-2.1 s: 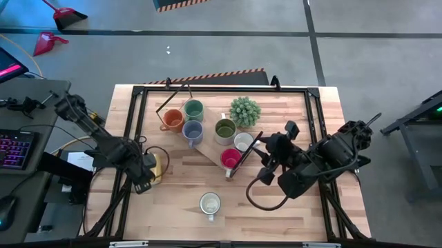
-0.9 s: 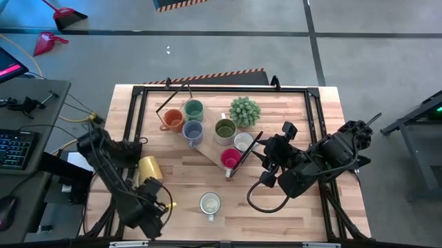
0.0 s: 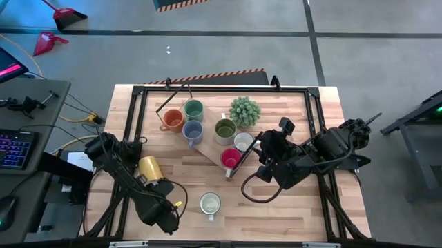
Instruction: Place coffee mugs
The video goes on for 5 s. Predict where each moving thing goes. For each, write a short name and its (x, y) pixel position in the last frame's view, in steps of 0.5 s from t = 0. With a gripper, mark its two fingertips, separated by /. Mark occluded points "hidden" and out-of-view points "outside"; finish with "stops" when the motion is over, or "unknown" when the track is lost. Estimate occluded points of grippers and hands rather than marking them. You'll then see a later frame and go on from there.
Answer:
yellow mug with white interior: (151, 170) (149, 169) (148, 167) (149, 166) (150, 165) (152, 163) (158, 165) (164, 179) (177, 171) (189, 163) (200, 155)
robot's left gripper: (150, 190)/(152, 193) (150, 184)/(154, 189) (143, 180)/(147, 185) (143, 179)/(148, 184) (139, 174)/(144, 179) (143, 167)/(147, 172) (146, 166)/(147, 167) (150, 176)/(150, 176) (157, 166)/(157, 166) (175, 156)/(175, 156) (190, 147)/(190, 147)
robot's right gripper: (252, 145)/(256, 137) (250, 142)/(253, 134) (250, 147)/(253, 139) (272, 166)/(275, 159) (265, 186)/(266, 180) stops

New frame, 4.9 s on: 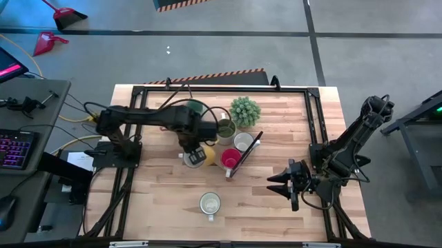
yellow mug with white interior: (199, 156) (204, 151) (209, 145) (213, 141) (209, 147) (205, 150) (204, 152) (204, 158) (205, 154) stops
robot's left gripper: (190, 148)/(190, 148) (193, 144)/(193, 144) (200, 137)/(200, 138) (203, 131)/(203, 132) (201, 137)/(201, 137) (195, 141)/(196, 142) (194, 145)/(194, 145) (196, 151)/(196, 152) stops
robot's right gripper: (267, 187)/(267, 181) (267, 188)/(267, 181) (267, 188)/(267, 181) (267, 188)/(267, 181) (267, 188)/(268, 181) (267, 188)/(268, 182) (268, 190)/(268, 183) (268, 191)/(268, 185) (269, 192)/(268, 185) (277, 191)/(277, 185) (277, 192)/(277, 187)

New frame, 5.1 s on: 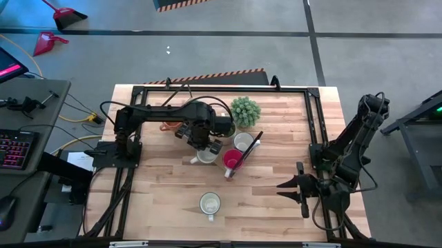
yellow mug with white interior: (207, 153) (209, 152) (211, 149) (213, 149) stops
robot's left gripper: (197, 149)/(197, 149) (199, 150)/(200, 150) (200, 146)/(201, 147) (202, 146)/(203, 147) (201, 145)/(204, 147) (203, 143)/(207, 145) (209, 124)/(212, 126) (179, 114)/(180, 117) (151, 141)/(151, 144) (145, 141)/(145, 144) (151, 146)/(150, 149)
robot's right gripper: (277, 193)/(277, 188) (277, 194)/(277, 190) (278, 197)/(277, 192) (278, 198)/(277, 193) (279, 199)/(278, 195) (279, 199)/(278, 194) (278, 199)/(278, 194) (277, 195)/(277, 190) (276, 189)/(276, 184) (267, 176)/(267, 172) (258, 158)/(259, 154)

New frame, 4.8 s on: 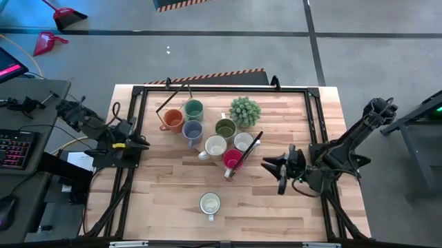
robot's left gripper: (150, 146)/(149, 148) (157, 136)/(157, 139) (166, 133)/(166, 136) (176, 133)/(175, 133) (176, 133)/(176, 133) (176, 133)/(176, 133) (172, 139)/(172, 139) (167, 143)/(167, 143) stops
robot's right gripper: (261, 164)/(263, 160) (253, 150)/(255, 147) (251, 151)/(252, 147) (250, 142)/(251, 137) (245, 146)/(244, 142) (222, 171)/(222, 166) (207, 194)/(208, 183) (205, 201)/(206, 191) (207, 203)/(208, 193) (207, 205)/(208, 195) (203, 201)/(206, 192)

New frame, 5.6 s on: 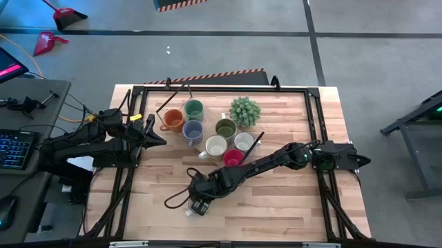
white mug with dark rim: (198, 204) (197, 210) (197, 216) (218, 215) (237, 210) (230, 202) (227, 202) (223, 202) stops
robot's right gripper: (202, 196)/(202, 196) (197, 196)/(197, 196) (200, 210)/(200, 210) (224, 213)/(224, 213) (252, 214)/(252, 214) (240, 201)/(240, 201) (234, 201)/(234, 201) (234, 202)/(234, 202) (235, 201)/(235, 201) (233, 199)/(234, 199) (230, 196)/(233, 195)

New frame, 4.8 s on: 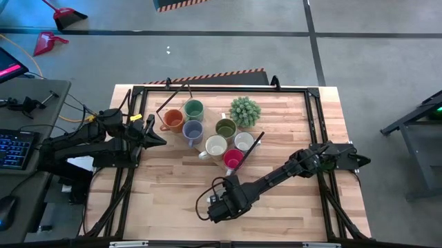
robot's right gripper: (231, 197)/(232, 196) (231, 195)/(236, 194) (229, 195)/(234, 193) (222, 211)/(224, 206) (220, 214)/(222, 208) (223, 214)/(223, 209) (222, 212)/(222, 208) (219, 209)/(219, 209) (202, 209)/(202, 209) (210, 204)/(210, 204) (226, 202)/(226, 202)

